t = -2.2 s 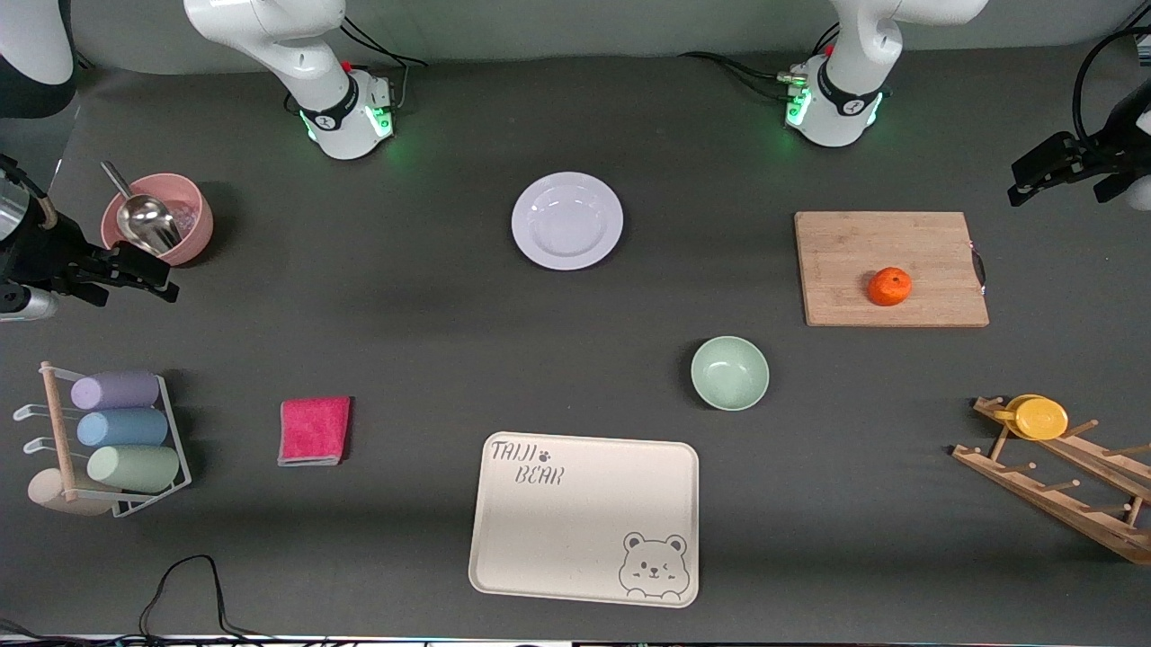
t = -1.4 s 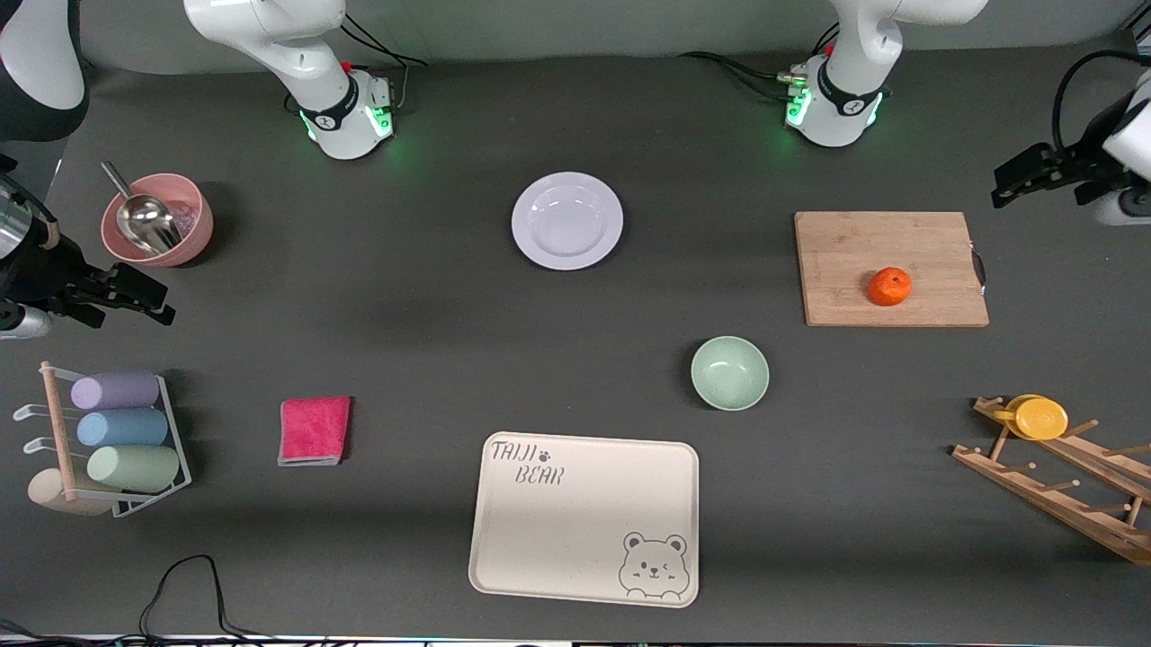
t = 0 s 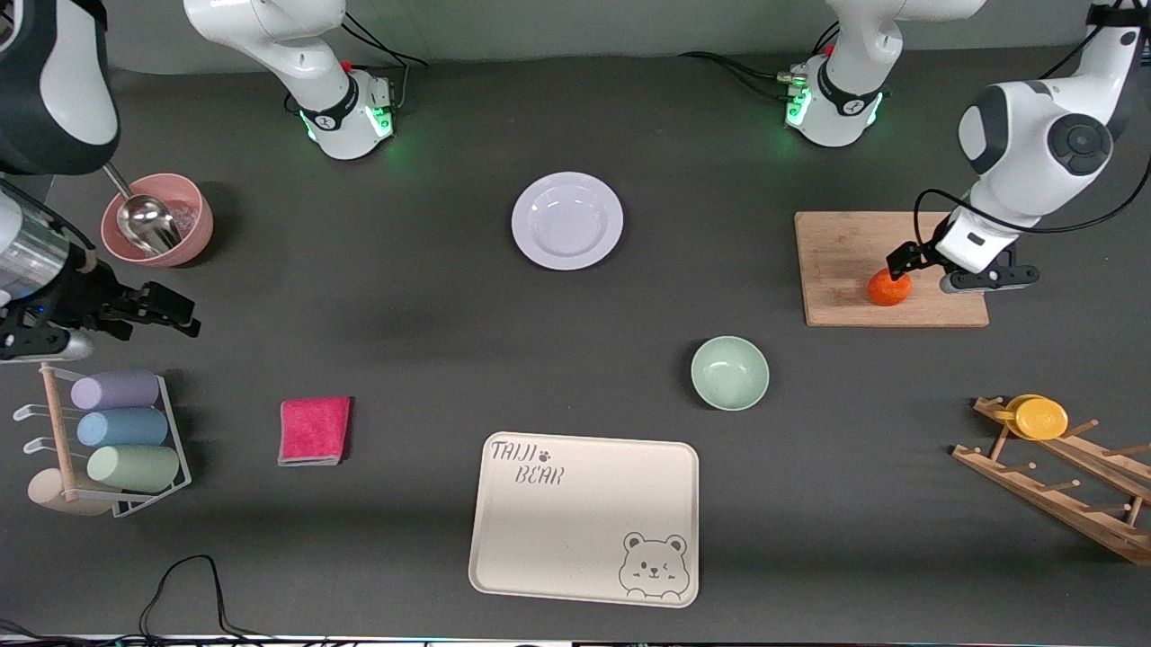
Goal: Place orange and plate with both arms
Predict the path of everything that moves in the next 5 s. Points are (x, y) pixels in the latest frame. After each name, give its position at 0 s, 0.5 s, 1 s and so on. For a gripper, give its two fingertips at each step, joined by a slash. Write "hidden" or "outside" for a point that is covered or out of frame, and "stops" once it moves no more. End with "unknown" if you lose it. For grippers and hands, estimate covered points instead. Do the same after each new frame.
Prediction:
orange: (888, 286) (891, 286) (893, 287) (896, 284) (903, 255) (909, 227) (819, 208) (720, 189) (620, 171) (588, 174) (577, 190)
robot's left gripper: (896, 275)/(946, 271) (880, 284)/(928, 279) (876, 286)/(922, 281) (882, 288)/(917, 284) (891, 273)/(928, 270) (895, 224)/(938, 223) (796, 184)/(838, 183) (682, 162)/(724, 159) (592, 166)/(630, 161) (567, 177)/(601, 167) (553, 198)/(584, 186)
robot's right gripper: (131, 333)/(194, 331) (157, 339)/(217, 336) (164, 343)/(226, 338) (154, 347)/(217, 343) (173, 350)/(234, 346) (191, 353)/(248, 349) (217, 360)/(268, 358) (284, 375)/(318, 380) (341, 391)/(366, 397) (394, 398)/(404, 413) (402, 402)/(410, 417)

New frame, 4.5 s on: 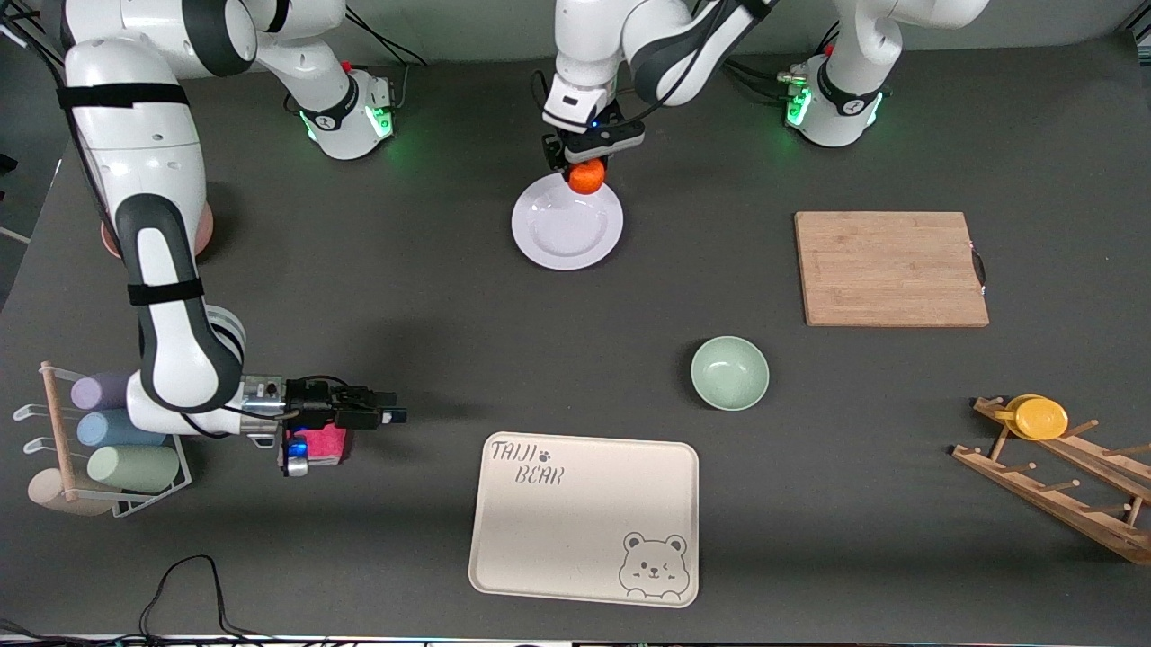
orange: (586, 174) (577, 191) (567, 208) (561, 221) stops
robot's left gripper: (566, 177)/(599, 167) (552, 199)/(583, 187) (547, 212)/(576, 199) (544, 221)/(584, 204) (551, 234)/(593, 217) (616, 257)/(669, 242) (809, 240)/(884, 238) (999, 216)/(1085, 226) (993, 217)/(1074, 228) (1005, 228)/(1086, 235) (1000, 233)/(1081, 239)
robot's right gripper: (397, 399)/(407, 414) (400, 402)/(408, 417) (392, 405)/(399, 420) (412, 390)/(415, 405) (434, 338)/(434, 346) (464, 294)/(465, 291) (498, 266)/(499, 254) (504, 255)/(508, 237) (516, 247)/(522, 226) (524, 244)/(530, 224) (527, 240)/(528, 237)

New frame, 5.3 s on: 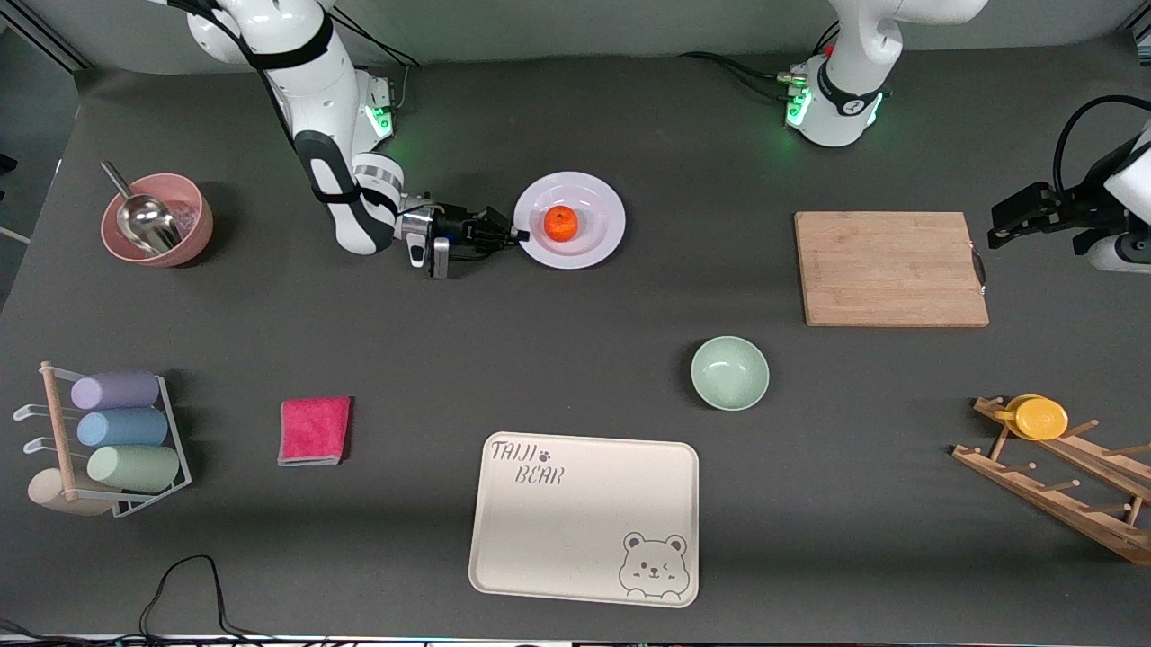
orange: (561, 223) (562, 259) (556, 333) (545, 433) (538, 519) (551, 535) (563, 531) stops
pale lavender plate: (570, 219) (571, 256) (566, 328) (557, 427) (551, 512) (564, 526) (575, 523) stops
robot's left gripper: (995, 241)/(1074, 246) (992, 241)/(1072, 247) (993, 243)/(1073, 248) (1000, 262)/(1082, 266) (1009, 262)/(1093, 265) (1008, 260)/(1091, 263) (1007, 258)/(1089, 261) (1006, 257)/(1089, 261) (993, 261)/(1077, 267) stops
robot's right gripper: (529, 238)/(529, 237) (529, 264)/(529, 263) (504, 341)/(504, 341) (482, 456)/(481, 456) (494, 523)/(494, 524) (509, 530)/(509, 530) (520, 526)/(521, 526) (517, 524)/(520, 530) (462, 539)/(480, 541) (385, 504)/(420, 497) (294, 423)/(341, 407)

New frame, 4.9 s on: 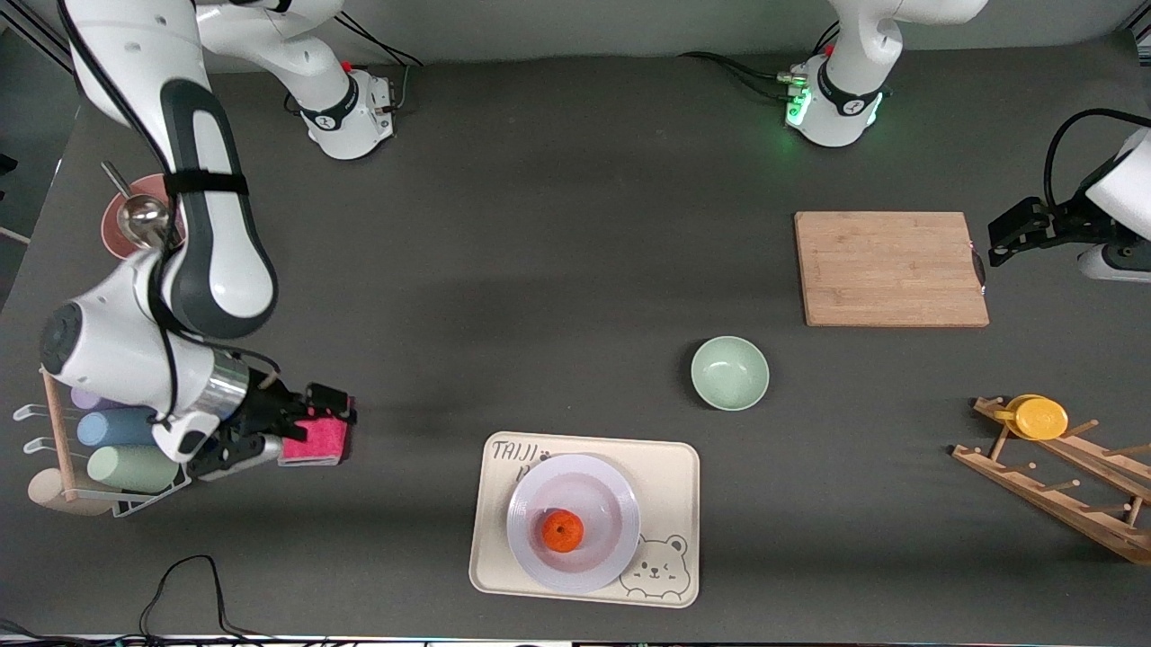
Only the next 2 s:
robot's left gripper: (996, 260)/(1080, 265) (996, 262)/(1080, 267) (995, 261)/(1079, 267) (982, 261)/(1065, 268) (977, 274)/(1059, 281)
robot's right gripper: (306, 435)/(352, 419) (247, 386)/(301, 372) (201, 348)/(259, 341) (181, 337)/(242, 327) (161, 325)/(226, 315)

